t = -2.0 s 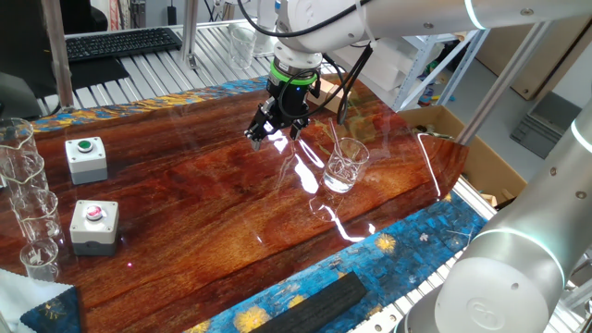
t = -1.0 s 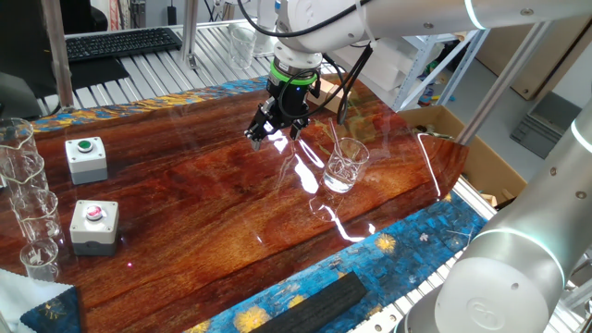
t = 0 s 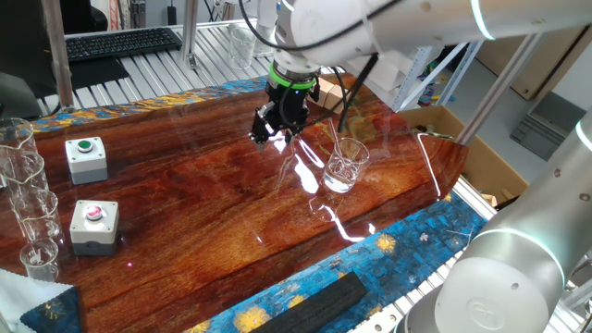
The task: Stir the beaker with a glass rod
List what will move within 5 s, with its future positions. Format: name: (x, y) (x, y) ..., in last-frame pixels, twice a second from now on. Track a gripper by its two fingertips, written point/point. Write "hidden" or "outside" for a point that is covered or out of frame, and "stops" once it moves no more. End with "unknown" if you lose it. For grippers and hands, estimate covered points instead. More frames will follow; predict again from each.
gripper: (257, 150)/(287, 142) (266, 149)/(275, 147) (273, 148)/(273, 148) (278, 144)/(278, 144) (285, 140)/(285, 140) (291, 135)/(291, 135) (293, 127)/(294, 127) (292, 121)/(303, 116) (291, 117)/(313, 106) (294, 113)/(316, 102) (296, 110)/(318, 98)

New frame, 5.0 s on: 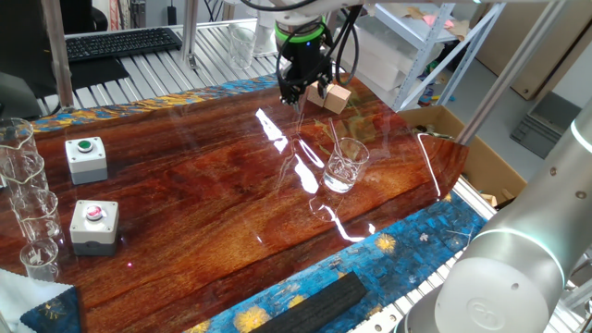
gripper: (297, 109)/(319, 98) (300, 106)/(322, 95) (301, 106)/(321, 94) (306, 104)/(316, 98) (311, 101)/(311, 101) (311, 101)/(311, 101) (311, 101)/(311, 101) (311, 101)/(311, 101) (311, 101)/(311, 101) (312, 101)/(319, 97) (314, 110)/(335, 100)

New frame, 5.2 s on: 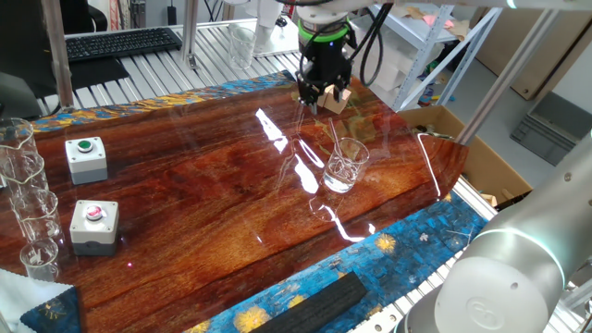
gripper: (314, 113)/(333, 104) (322, 119)/(336, 112) (322, 122)/(337, 115) (323, 126)/(337, 119) (321, 129)/(335, 122) (321, 132)/(336, 126) (322, 134)/(337, 127) (325, 134)/(337, 129) (330, 132)/(333, 131) (331, 131)/(334, 129) (336, 126)/(339, 124)

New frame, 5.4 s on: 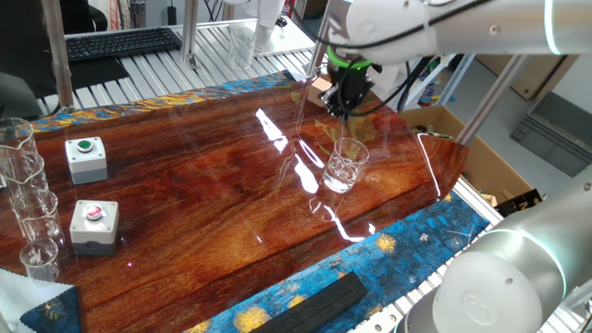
glass stirring rod: (340, 147) (342, 144) (346, 142) (350, 141) (354, 139) stops
gripper: (339, 120)/(342, 119) (345, 117)/(347, 116) (355, 113)/(357, 113) (359, 111)/(361, 110) stops

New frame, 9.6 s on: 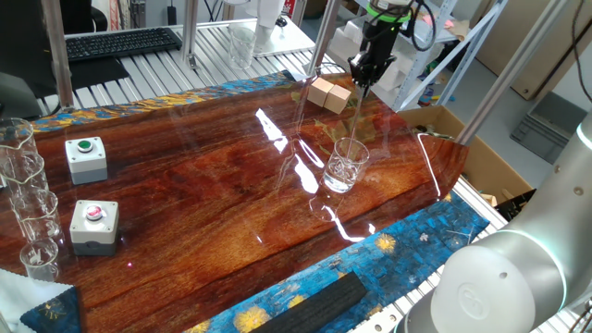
gripper: (359, 96)/(360, 96) (367, 100)/(369, 99) (364, 107)/(366, 106) (350, 105)/(352, 105) (346, 98)/(348, 98) (349, 96)/(350, 95) (359, 98)/(361, 97) (363, 99)/(365, 99) (361, 102)/(363, 101) (359, 105)/(361, 105) (358, 107)/(360, 107)

